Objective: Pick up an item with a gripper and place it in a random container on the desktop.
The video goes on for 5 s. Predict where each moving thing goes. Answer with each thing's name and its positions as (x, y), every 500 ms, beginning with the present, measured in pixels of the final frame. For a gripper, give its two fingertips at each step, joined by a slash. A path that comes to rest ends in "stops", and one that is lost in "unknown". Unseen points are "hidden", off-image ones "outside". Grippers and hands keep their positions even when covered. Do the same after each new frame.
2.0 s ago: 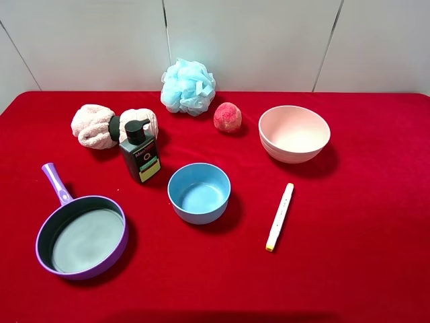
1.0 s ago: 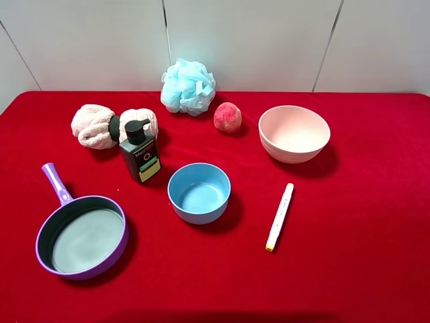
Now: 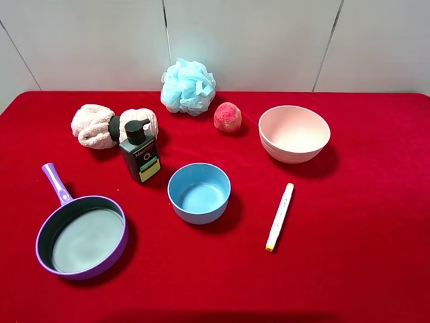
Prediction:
black pump bottle: (140, 153) (140, 153) (140, 153) (140, 153) (140, 153) (140, 153) (140, 153) (140, 153) (142, 155) (142, 155) (143, 138)
black robot gripper: outside outside (2, 87)/(12, 101) (32, 87)/(73, 100) (69, 92)/(118, 108) (100, 110)/(138, 137) (124, 127)/(156, 152) (131, 140)/(159, 166) (138, 150)/(152, 163) (139, 152)/(150, 162) (140, 135)/(153, 144)

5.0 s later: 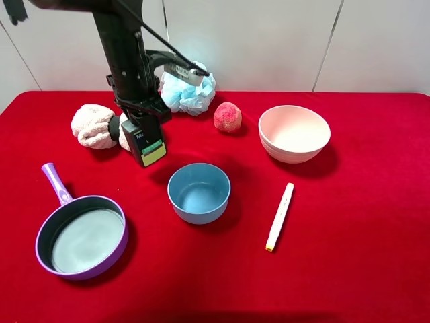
black pump bottle: (143, 136) (137, 128) (132, 135) (89, 173) (75, 204) (76, 218) (77, 209) (80, 209) (85, 212) stops
black robot gripper: (140, 133)/(153, 143) (136, 125)/(149, 135) (132, 132)/(145, 142) (91, 169)/(104, 180) (78, 200)/(89, 211) (81, 216)/(92, 227) (82, 206)/(95, 217) (79, 203)/(99, 217) (68, 198)/(103, 221) (57, 191)/(102, 222) (42, 178)/(95, 212)

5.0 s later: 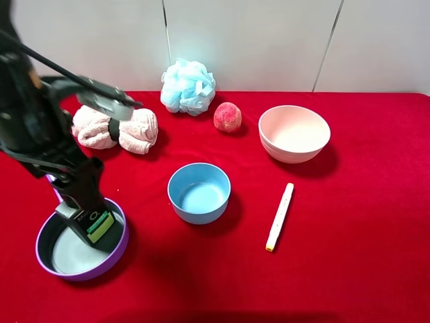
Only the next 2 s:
black robot gripper: (40, 177)/(95, 211) (7, 156)/(53, 184) (0, 145)/(13, 170) outside outside

